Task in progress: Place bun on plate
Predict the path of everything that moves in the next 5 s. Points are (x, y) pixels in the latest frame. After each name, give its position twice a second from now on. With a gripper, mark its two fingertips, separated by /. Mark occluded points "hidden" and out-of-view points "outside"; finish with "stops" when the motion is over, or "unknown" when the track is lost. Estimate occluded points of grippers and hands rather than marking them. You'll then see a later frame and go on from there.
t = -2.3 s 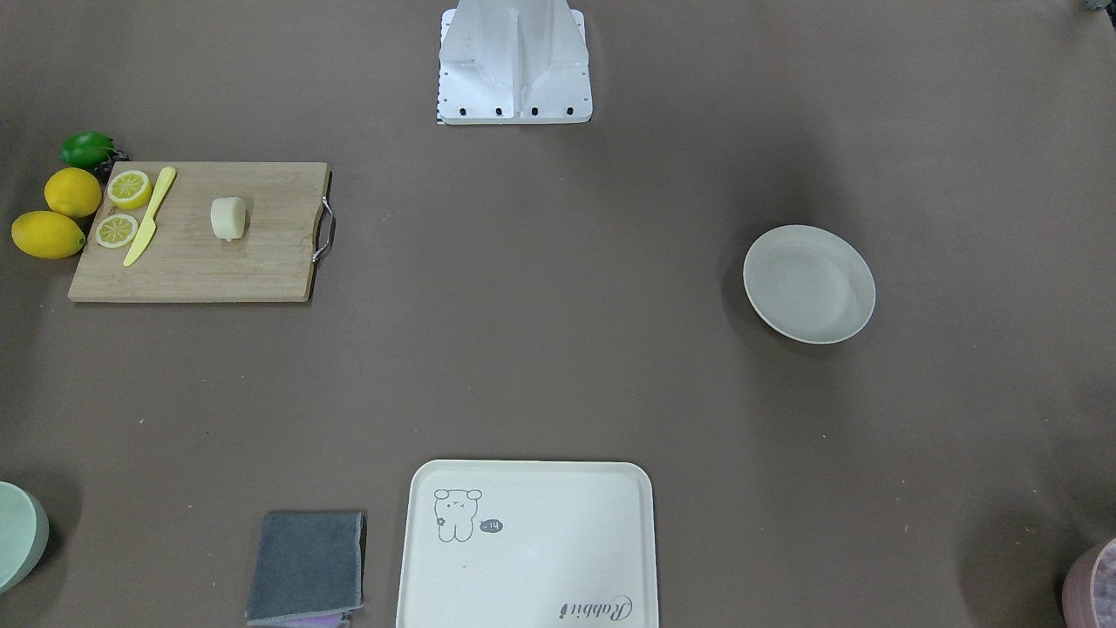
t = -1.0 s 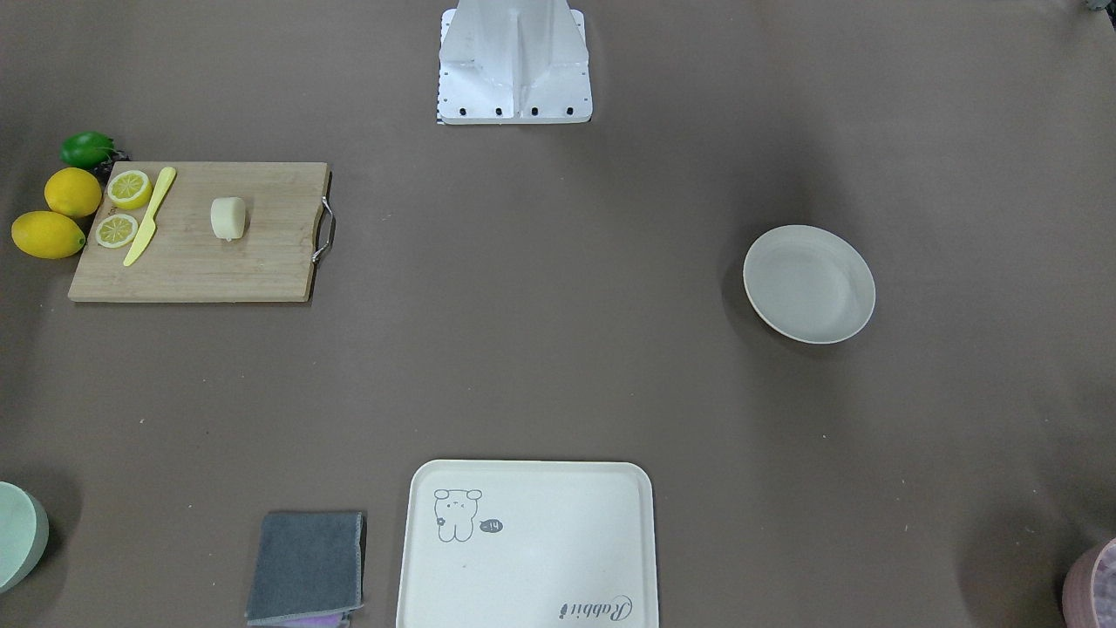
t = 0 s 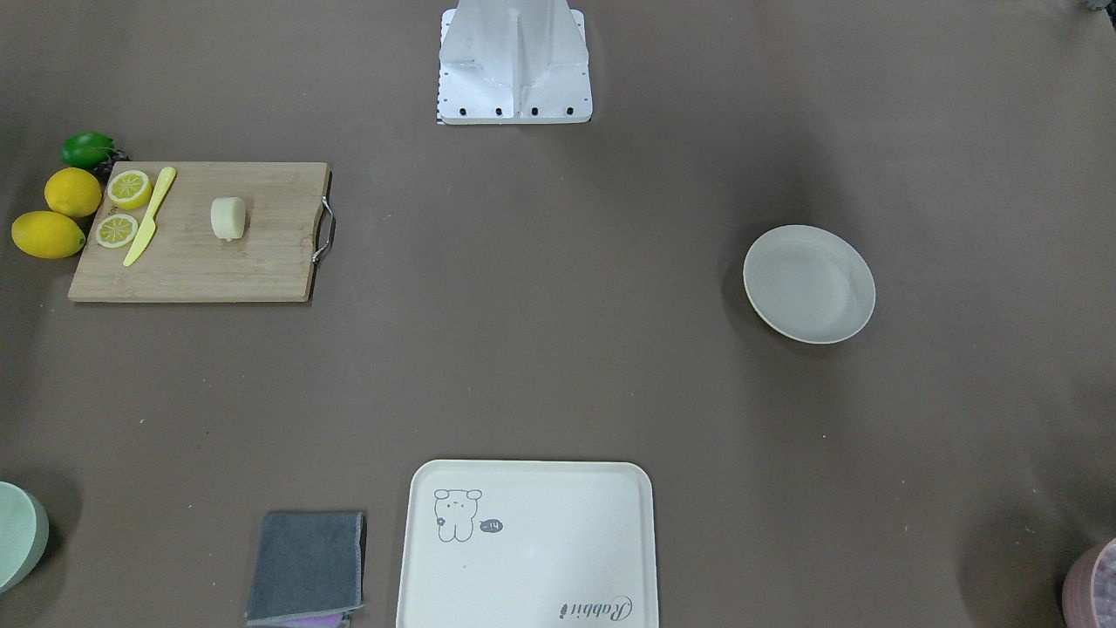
round white plate: (809, 284) (809, 284) (809, 284) (809, 284) (809, 284) (809, 284) (803, 283) (787, 284) (767, 288) (746, 292) (686, 286)
robot's left gripper: outside outside outside (1077, 296)/(1018, 289) (943, 299)/(890, 294) (891, 293)/(843, 286) (869, 295)/(844, 290) (855, 282)/(853, 282) (867, 276)/(866, 276) (828, 283)/(827, 283) (712, 292)/(711, 292)
robot's right gripper: outside outside outside outside outside outside (58, 304)/outside (89, 276)/(18, 289) (101, 265)/(31, 276) (182, 258)/(114, 264) (260, 232)/(197, 237)

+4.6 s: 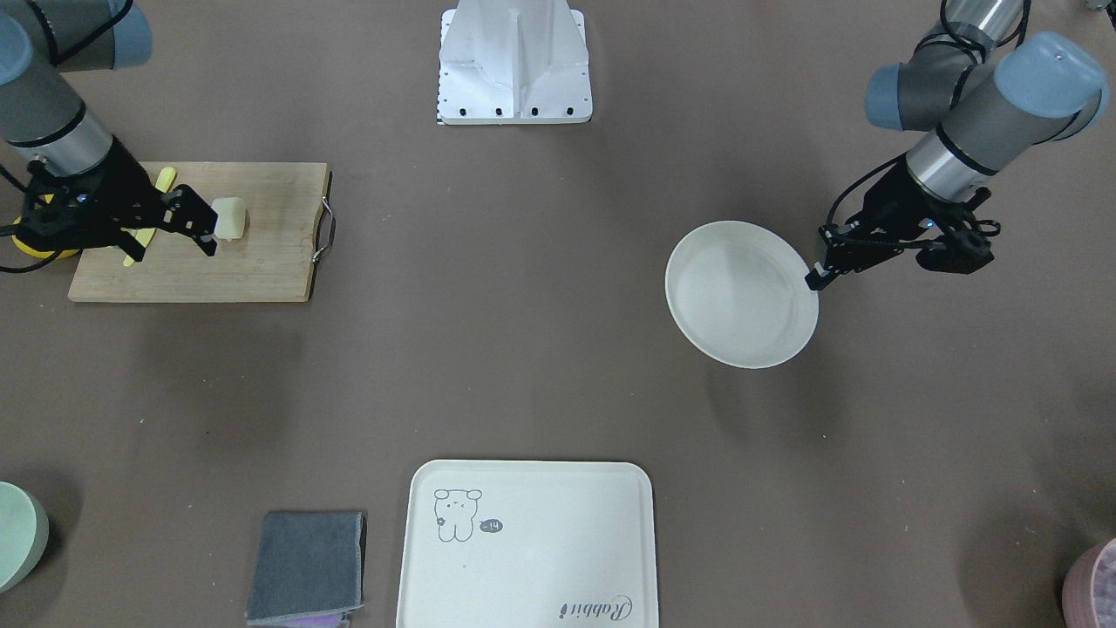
round white plate: (741, 293) (668, 284) (595, 274) (523, 265) stops
small pale bun: (228, 218) (228, 218) (228, 218) (228, 218) (228, 218) (228, 219) (228, 221) (248, 222) (346, 224) (425, 229) (458, 242)
robot's left gripper: (808, 286)/(807, 286) (676, 286)/(675, 286) (610, 262)/(608, 262) (587, 247)/(585, 248) (607, 246)/(575, 249) (619, 242)/(568, 245) (620, 243)/(568, 246) (648, 259)/(593, 259) (753, 294)/(693, 293) (871, 311)/(804, 308) (928, 315)/(861, 316)
robot's right gripper: (211, 252)/(144, 257) (264, 228)/(201, 233) (241, 219)/(180, 222) (226, 213)/(165, 217) (246, 214)/(186, 217) (258, 215)/(200, 218) (241, 225)/(215, 226) (240, 227)/(230, 227) (324, 231)/(316, 232) (442, 231)/(436, 231) (493, 250)/(487, 251)

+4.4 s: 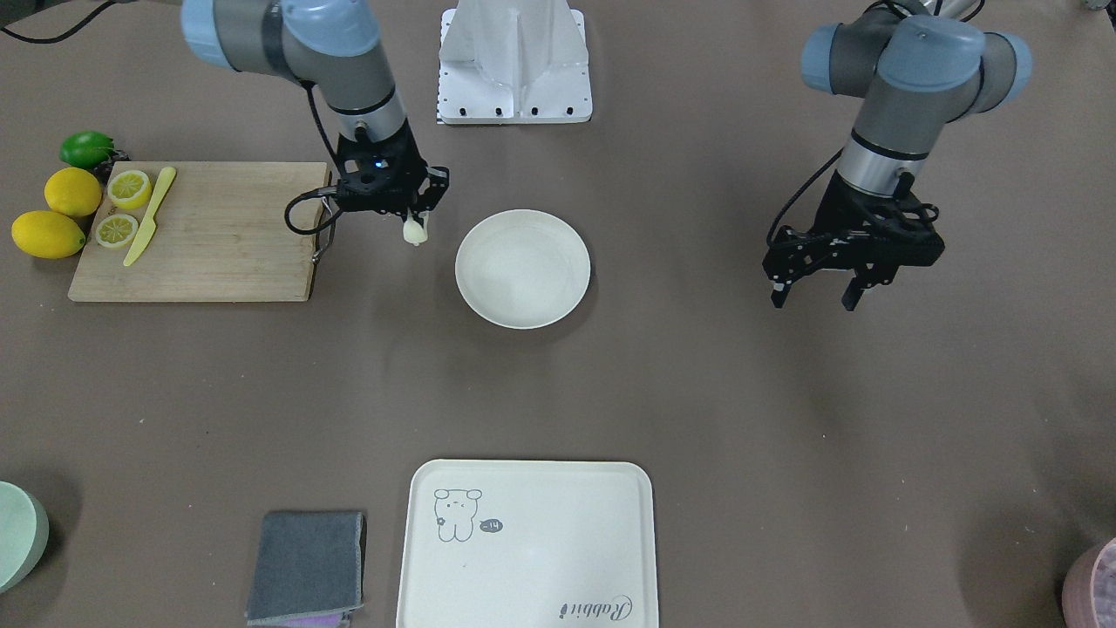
small pale bun: (415, 225) (448, 238) (481, 251) (514, 263) (526, 263) stops
robot's left gripper: (840, 308)/(775, 304) (916, 313)/(849, 312) (947, 321)/(881, 325) (962, 319)/(896, 324) (964, 319)/(898, 325) (965, 312)/(900, 317) (1087, 288)/(1013, 287) outside outside stops
robot's right gripper: (414, 228)/(408, 228) (483, 244)/(476, 244) (502, 258)/(496, 258) (524, 266)/(508, 267) (549, 256)/(498, 260) (527, 255)/(465, 256) (373, 235)/(299, 235) (137, 245)/(48, 255) outside outside outside

